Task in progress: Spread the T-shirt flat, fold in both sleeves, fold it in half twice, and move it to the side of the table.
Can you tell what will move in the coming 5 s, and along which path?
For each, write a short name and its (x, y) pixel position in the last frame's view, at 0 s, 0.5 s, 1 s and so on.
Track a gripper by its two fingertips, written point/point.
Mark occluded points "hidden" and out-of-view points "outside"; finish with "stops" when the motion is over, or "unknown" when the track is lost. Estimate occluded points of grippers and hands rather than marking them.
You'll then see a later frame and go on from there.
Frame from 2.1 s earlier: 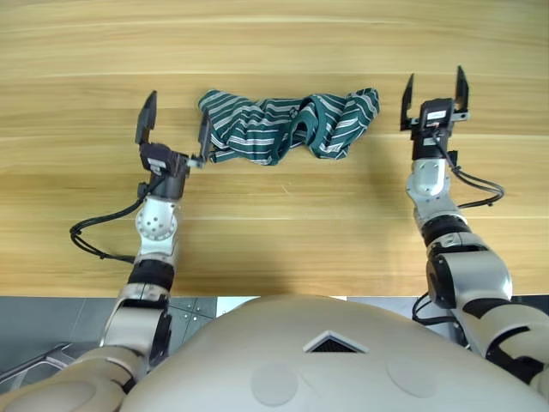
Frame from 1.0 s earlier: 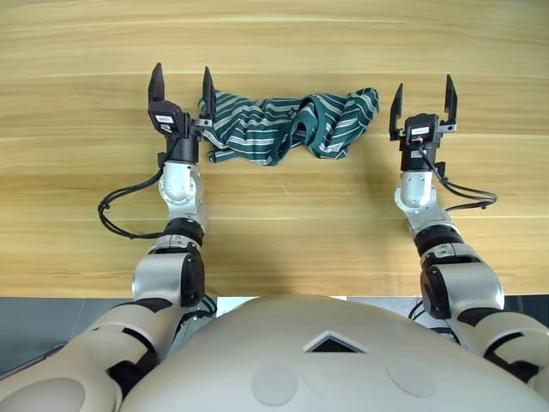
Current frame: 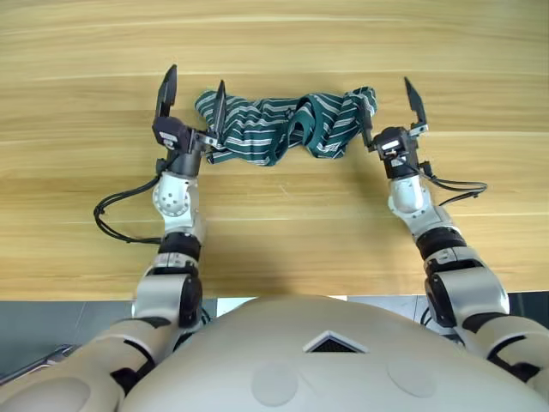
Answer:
green striped T-shirt: (286, 126) (286, 126) (286, 126) (287, 126) (287, 125) (295, 123) (299, 120) (298, 121) (297, 119) (294, 117) (293, 116)
left gripper: (175, 64)/(222, 79) (220, 134)/(249, 163) (231, 148)/(256, 179) (234, 149)/(259, 179) (237, 151)/(262, 179) (229, 137)/(250, 168) (214, 124)/(235, 156) (213, 117)/(233, 148) (217, 107)/(239, 139) (218, 102)/(241, 133) (212, 97)/(236, 128)
right gripper: (361, 97)/(405, 76) (353, 145)/(380, 116) (351, 140)/(378, 108) (359, 123)/(376, 103) (365, 118)/(369, 116) (399, 83)/(403, 81) (407, 74)/(413, 71) (403, 82)/(407, 79) (397, 88)/(401, 85) (392, 93)/(396, 90) (389, 101)/(393, 99)

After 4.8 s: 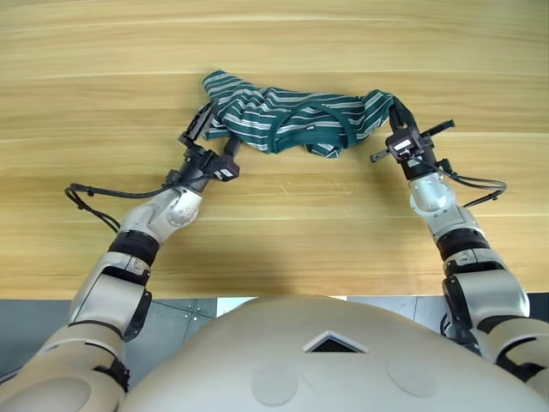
green striped T-shirt: (293, 116) (293, 116) (293, 116) (294, 114) (302, 109) (306, 99) (302, 84) (298, 69) (303, 104) (301, 123) (302, 131)
left gripper: (216, 100)/(239, 130) (207, 94)/(232, 125) (225, 100)/(235, 125) (218, 97)/(222, 106) (190, 76)/(195, 81) (177, 67)/(183, 72) (196, 84)/(201, 88) (215, 101)/(218, 105) (213, 155)/(218, 160) (183, 164)/(200, 176) (197, 102)/(217, 125)
right gripper: (389, 99)/(394, 96) (388, 106)/(392, 103) (387, 107)/(391, 105) (385, 103)/(390, 100) (424, 77)/(430, 74) (443, 61)/(450, 59) (416, 71)/(422, 68) (390, 80)/(394, 77) (405, 153)/(410, 147) (398, 190)/(411, 172) (407, 175)/(435, 150)

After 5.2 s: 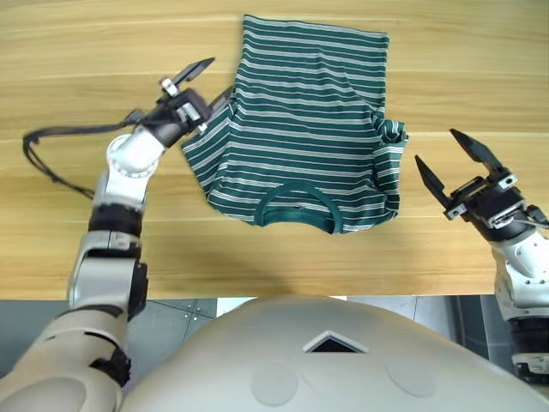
green striped T-shirt: (303, 130) (302, 130) (264, 126) (268, 125) (274, 126) (273, 126) (276, 129) (281, 132) (285, 136) (290, 140) (295, 144)
left gripper: (214, 58)/(233, 86) (259, 70)/(260, 94) (204, 74)/(211, 94) (209, 68)/(218, 88) (206, 70)/(215, 91) (198, 69)/(210, 90) (198, 68)/(210, 89) (201, 59)/(214, 81) (205, 48)/(219, 72) (175, 54)/(194, 74) (121, 71)/(149, 86)
right gripper: (416, 154)/(450, 129) (381, 146)/(410, 118) (365, 152)/(388, 126) (330, 130)/(350, 106) (394, 136)/(420, 123) (397, 87)/(430, 65) (378, 129)/(399, 105) (365, 154)/(382, 132) (355, 169)/(373, 149) (350, 179)/(368, 159) (349, 185)/(365, 165)

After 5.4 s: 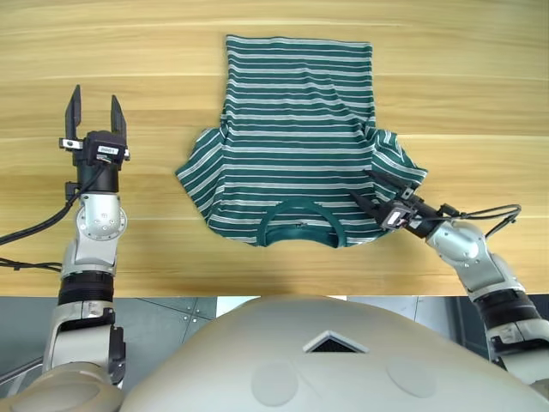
left gripper: (78, 84)/(113, 94) (103, 105)/(135, 118) (162, 170)/(178, 188) (171, 156)/(182, 174) (176, 162)/(180, 168) (169, 169)/(174, 174) (159, 177)/(166, 184) (154, 181)/(163, 192) (172, 174)/(182, 190) (180, 167)/(187, 179) (188, 159)/(193, 168)
right gripper: (348, 191)/(364, 170) (368, 123)/(395, 94) (333, 66)/(355, 34) (348, 48)/(374, 15) (352, 52)/(379, 19) (357, 59)/(385, 29) (363, 68)/(391, 41) (369, 76)/(397, 50) (377, 76)/(404, 49) stops

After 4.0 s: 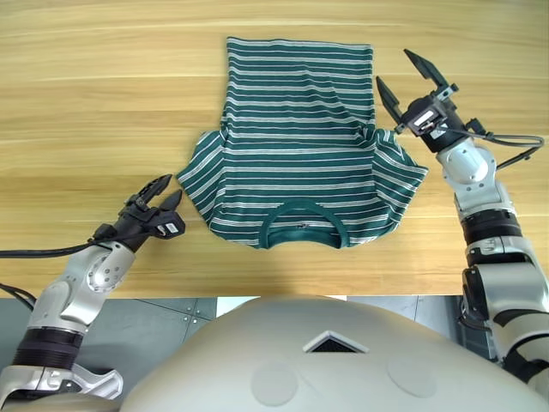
left gripper: (172, 174)/(182, 190) (180, 167)/(187, 179) (188, 159)/(193, 168) (192, 153)/(196, 162) (181, 158)/(190, 175) (182, 175)/(194, 193) (187, 165)/(194, 184) (181, 166)/(191, 185) (182, 167)/(191, 186) (184, 165)/(190, 176) (165, 158)/(173, 165)
right gripper: (377, 76)/(404, 49) (377, 77)/(404, 50) (377, 78)/(405, 52) (378, 81)/(405, 55) (378, 87)/(406, 61) (379, 90)/(407, 64) (380, 92)/(407, 67) (381, 94)/(407, 70) (380, 97)/(406, 73) (379, 100)/(406, 76) (377, 102)/(403, 78)

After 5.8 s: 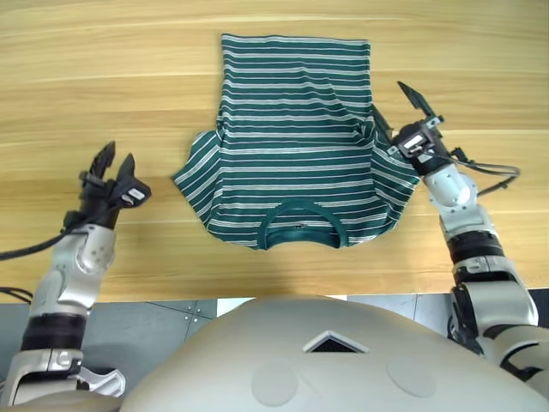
green striped T-shirt: (298, 147) (300, 147) (301, 148) (301, 148) (301, 148) (302, 148) (305, 147) (309, 147) stops
left gripper: (114, 141)/(130, 153) (157, 157)/(167, 170) (192, 169)/(197, 183) (194, 162)/(197, 173) (196, 155)/(198, 164) (194, 154)/(197, 160) (214, 154)/(216, 159) (248, 155)/(250, 160) (258, 158)/(267, 181) (263, 127)/(278, 159) (263, 94)/(282, 131)
right gripper: (371, 103)/(397, 82) (345, 108)/(368, 85) (325, 113)/(345, 88) (329, 116)/(351, 92) (334, 118)/(356, 96) (340, 122)/(362, 99) (344, 124)/(366, 102) (346, 126)/(369, 105) (363, 116)/(389, 94) (400, 163)/(423, 143) (420, 219)/(437, 203)

